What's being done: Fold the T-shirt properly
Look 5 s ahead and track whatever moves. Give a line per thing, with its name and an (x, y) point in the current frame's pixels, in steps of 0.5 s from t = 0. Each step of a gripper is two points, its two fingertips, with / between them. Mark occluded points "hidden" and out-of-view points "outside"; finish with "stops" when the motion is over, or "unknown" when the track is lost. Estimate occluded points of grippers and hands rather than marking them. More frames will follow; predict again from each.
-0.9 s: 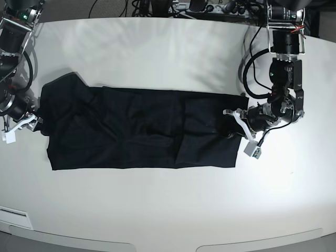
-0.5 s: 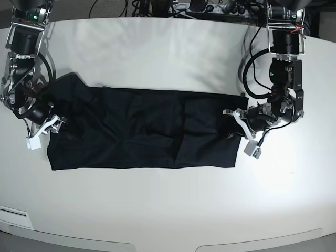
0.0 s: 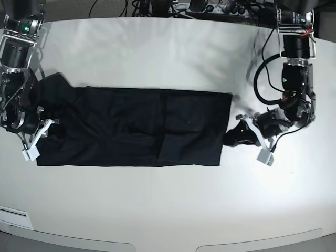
black T-shirt: (125, 126) (80, 130) (110, 131) (123, 131) (130, 127) (130, 127) (127, 128) (128, 129) (138, 131) (140, 125) (139, 124)
robot's left gripper: (226, 146)/(225, 145) (232, 129)/(229, 127) (229, 126)/(226, 124) (226, 127)/(223, 125) (224, 129)/(224, 129) (181, 115)/(181, 115) (136, 81)/(136, 80) (158, 103)/(157, 103) (195, 143)/(194, 143) (194, 163)/(194, 163) (183, 157)/(183, 157)
robot's right gripper: (61, 139)/(59, 139) (36, 157)/(34, 158) (97, 164)/(95, 165) (165, 128)/(149, 145) (187, 145)/(187, 146) (136, 176)/(135, 177) (121, 176)/(120, 177) (98, 140)/(98, 141) (106, 108)/(106, 108) (93, 115)/(92, 115) (91, 99)/(90, 100)

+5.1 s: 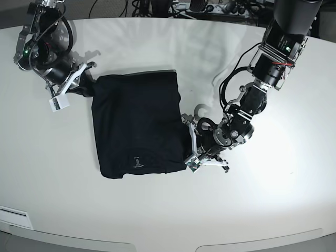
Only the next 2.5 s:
robot's left gripper: (183, 157)/(182, 157) (185, 157)/(185, 157) (197, 122)/(197, 121) (208, 20)/(208, 20) outside outside
robot's right gripper: (97, 95)/(96, 96) (97, 107)/(96, 107) (74, 88)/(73, 89) (53, 27)/(52, 27) outside outside

